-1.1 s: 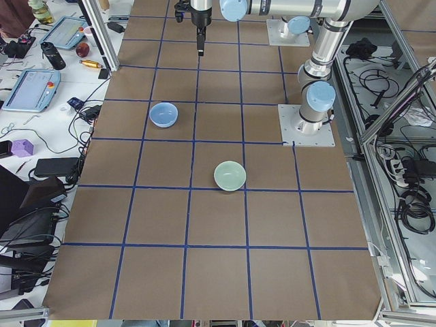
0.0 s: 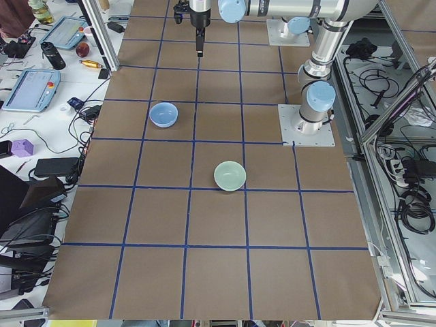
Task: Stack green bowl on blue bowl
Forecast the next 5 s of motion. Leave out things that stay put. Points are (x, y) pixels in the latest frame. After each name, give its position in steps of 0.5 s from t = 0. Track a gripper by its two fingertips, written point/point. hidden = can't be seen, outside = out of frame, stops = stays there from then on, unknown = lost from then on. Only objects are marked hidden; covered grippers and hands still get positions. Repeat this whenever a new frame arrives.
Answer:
green bowl: (230, 176) (230, 176) (230, 176) (230, 176) (230, 176) (230, 176) (230, 176) (228, 175) (226, 173) (202, 151) (181, 123)
robot's left gripper: (199, 59)/(200, 46) (192, 75)/(193, 61) (190, 107)/(191, 91) (201, 140)/(202, 122) (220, 171)/(219, 151) (231, 193)/(230, 174) (229, 200)/(229, 182) (228, 196)/(229, 191) (225, 191)/(225, 190) (202, 170)/(202, 169) (177, 134)/(177, 133)

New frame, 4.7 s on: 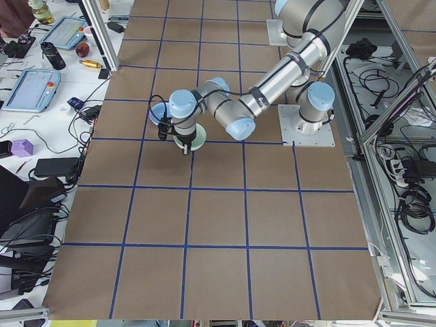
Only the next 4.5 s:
green bowl: (190, 136) (173, 112) (163, 103) (159, 104) (161, 108) (162, 112) stops
robot's left gripper: (189, 152)/(189, 152) (171, 124)/(171, 123) (165, 112)/(165, 111) (161, 116)/(161, 116) (161, 120)/(161, 119) (162, 123)/(162, 120) (165, 115)/(164, 101) (180, 81)/(179, 67) (197, 62)/(196, 48) (204, 51)/(204, 37)

